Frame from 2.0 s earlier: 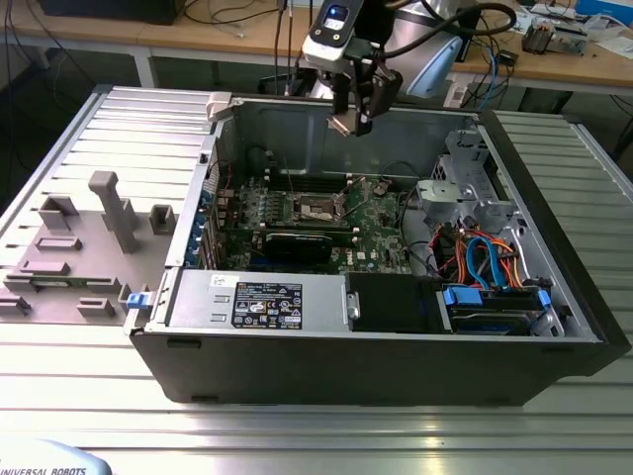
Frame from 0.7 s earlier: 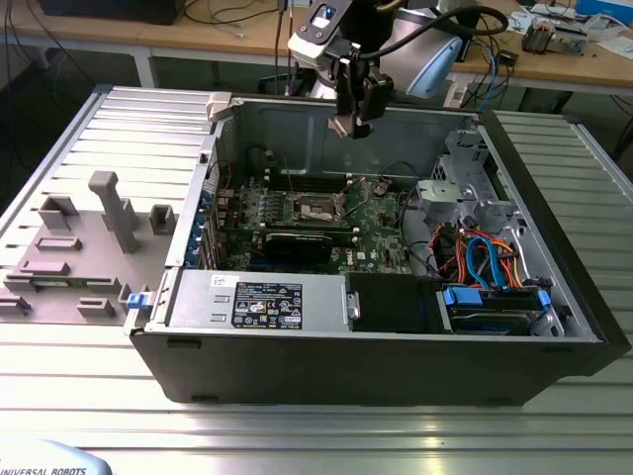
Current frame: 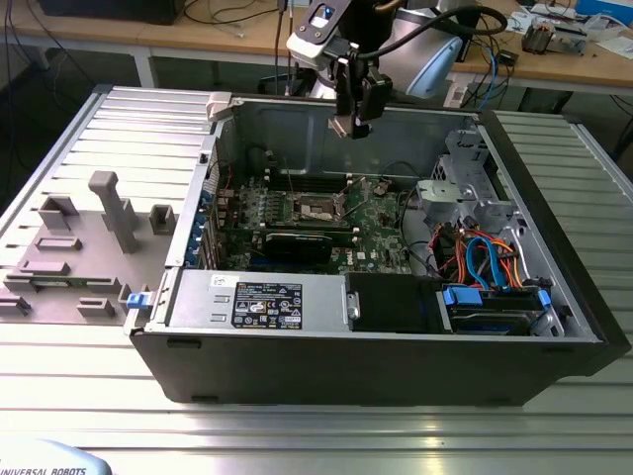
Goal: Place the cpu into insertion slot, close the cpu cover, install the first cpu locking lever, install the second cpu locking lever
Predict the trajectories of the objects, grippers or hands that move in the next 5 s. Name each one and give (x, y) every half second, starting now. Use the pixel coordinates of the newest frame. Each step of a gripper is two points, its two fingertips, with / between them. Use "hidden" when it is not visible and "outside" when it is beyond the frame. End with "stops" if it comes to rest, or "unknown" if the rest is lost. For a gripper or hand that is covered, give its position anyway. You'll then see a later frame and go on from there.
silver CPU chip: (350, 125) (350, 125) (350, 125) (350, 127) (350, 128) (350, 129) (350, 129) (350, 129) (350, 131) (350, 135) (349, 140)
gripper: (356, 136)/(344, 118) (356, 136)/(344, 118) (356, 137)/(344, 118) (355, 139)/(345, 120) (353, 141)/(345, 122) (352, 141)/(344, 122) (352, 141)/(344, 122) (352, 141)/(344, 122) (351, 143)/(345, 124) (348, 149)/(345, 130) (348, 151)/(345, 132)

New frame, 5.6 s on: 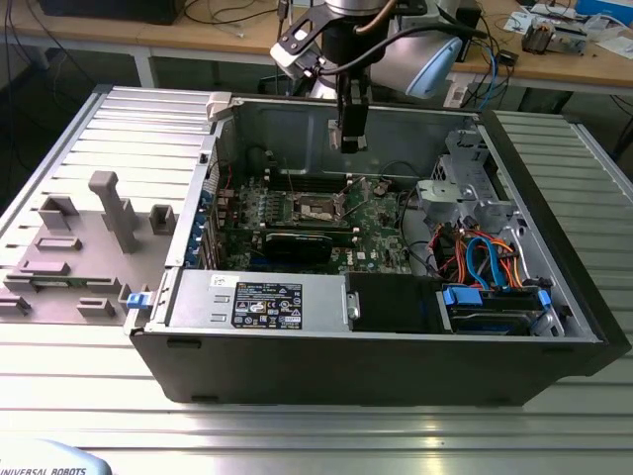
silver CPU chip: (349, 140) (349, 141) (348, 144) (347, 149) (346, 151) (345, 153) (344, 154) (344, 155) (343, 160) (342, 166) (341, 171)
gripper: (348, 152)/(345, 133) (346, 153)/(346, 134) (346, 155)/(346, 136) (345, 162)/(345, 143) (344, 166)/(342, 146) (344, 166)/(342, 147) (344, 166)/(342, 147) (344, 167)/(342, 148) (343, 172)/(341, 152) (342, 177)/(340, 158) (341, 182)/(339, 163)

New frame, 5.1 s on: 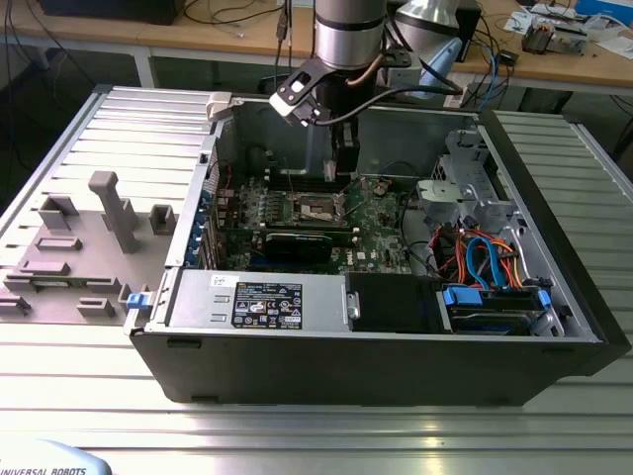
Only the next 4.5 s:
silver CPU chip: (341, 172) (341, 174) (340, 176) (340, 179) (339, 181) (335, 183) (330, 187) (324, 190) stops
gripper: (341, 185)/(339, 166) (340, 191)/(338, 172) (340, 192)/(338, 173) (340, 192)/(338, 173) (340, 192)/(337, 173) (336, 194)/(335, 175) (329, 198)/(327, 179) (324, 203)/(322, 184) stops

